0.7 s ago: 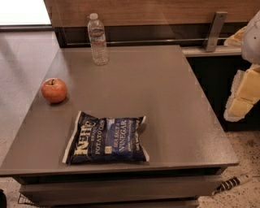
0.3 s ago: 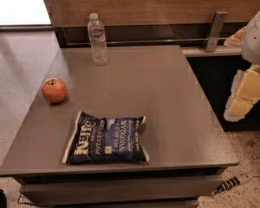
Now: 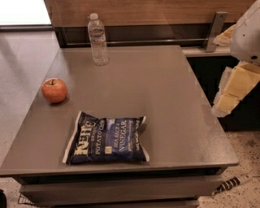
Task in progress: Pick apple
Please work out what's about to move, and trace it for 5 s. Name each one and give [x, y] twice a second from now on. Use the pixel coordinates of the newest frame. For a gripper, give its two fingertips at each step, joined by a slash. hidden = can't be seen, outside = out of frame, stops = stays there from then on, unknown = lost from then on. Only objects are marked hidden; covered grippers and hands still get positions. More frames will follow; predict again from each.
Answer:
red apple: [54, 91] [54, 91] [54, 91] [54, 91] [54, 91] [54, 91] [54, 91] [54, 91] [53, 91] [51, 91] [49, 92]
robot gripper: [217, 113]/[215, 41] [174, 102]/[182, 38] [134, 93]/[152, 36] [96, 89]/[124, 31] [80, 89]/[111, 32] [73, 92]/[104, 40] [58, 100]/[88, 52] [43, 105]/[73, 61] [37, 107]/[62, 70] [36, 106]/[56, 77] [36, 104]/[52, 79]

